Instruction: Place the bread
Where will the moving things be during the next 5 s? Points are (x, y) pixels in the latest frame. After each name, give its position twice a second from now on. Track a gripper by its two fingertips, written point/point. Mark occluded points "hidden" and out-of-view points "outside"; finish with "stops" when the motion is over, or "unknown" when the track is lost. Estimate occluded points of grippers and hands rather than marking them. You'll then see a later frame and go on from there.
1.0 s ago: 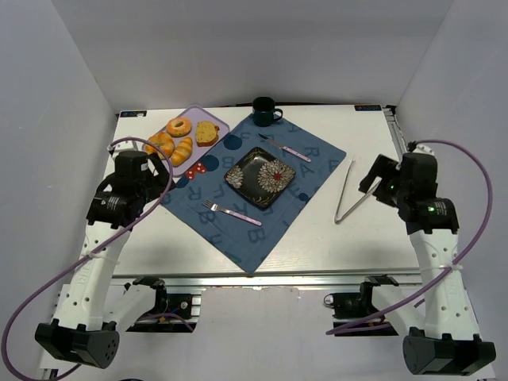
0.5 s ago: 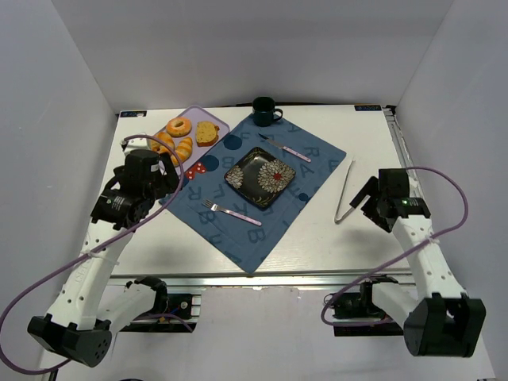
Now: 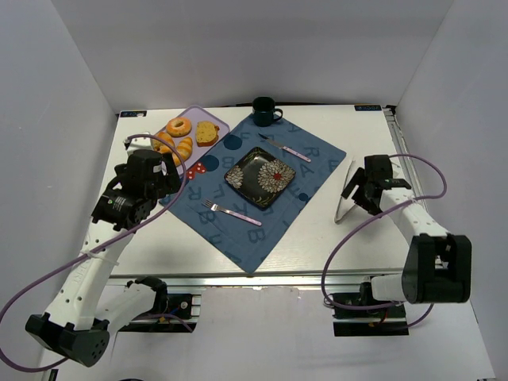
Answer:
metal tongs: (353, 194) (353, 194) (352, 194) (350, 194) (351, 173) (315, 153) (244, 149) (203, 158) (193, 163) stops
robot's left gripper: (143, 186)/(173, 179) (144, 186)/(174, 180) (143, 187)/(173, 181) (143, 187)/(173, 181) (143, 187)/(173, 181) (146, 186)/(175, 180) (128, 143)/(160, 131) (129, 157)/(161, 146) (127, 162)/(160, 151) (125, 168)/(158, 157) (125, 169)/(158, 159)
robot's right gripper: (348, 198)/(369, 211) (340, 194)/(362, 205) (339, 195)/(360, 205) (341, 194)/(357, 202) (344, 174)/(359, 181) (292, 157)/(306, 156) (227, 151)/(239, 147) (197, 164)/(209, 162) (192, 164)/(204, 165) (190, 171)/(200, 172) (191, 173)/(194, 173)

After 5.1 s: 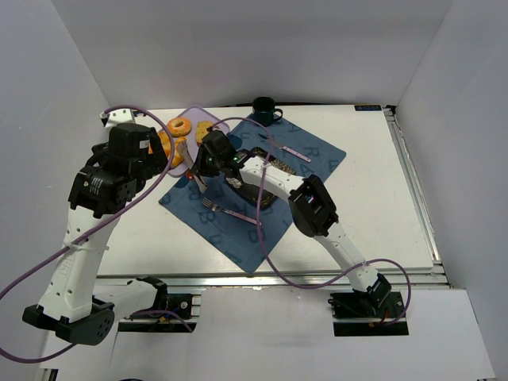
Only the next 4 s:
metal tongs: (191, 167) (218, 151) (285, 159) (284, 186) (284, 184) (288, 171) (365, 180) (355, 204) (353, 211)
striped golden bread roll: (178, 152) (197, 134) (259, 143) (260, 178) stops
robot's left gripper: (125, 169)/(158, 159) (128, 162)/(160, 152) (140, 151)/(171, 141) (146, 150)/(177, 141) stops
robot's right gripper: (191, 172)/(194, 173) (210, 138)/(213, 139) (283, 168)/(286, 168) (282, 190)/(286, 190) (281, 189)/(291, 190) (286, 176)/(300, 176) (356, 182)/(369, 189) (347, 210)/(362, 218) (344, 205)/(367, 217)

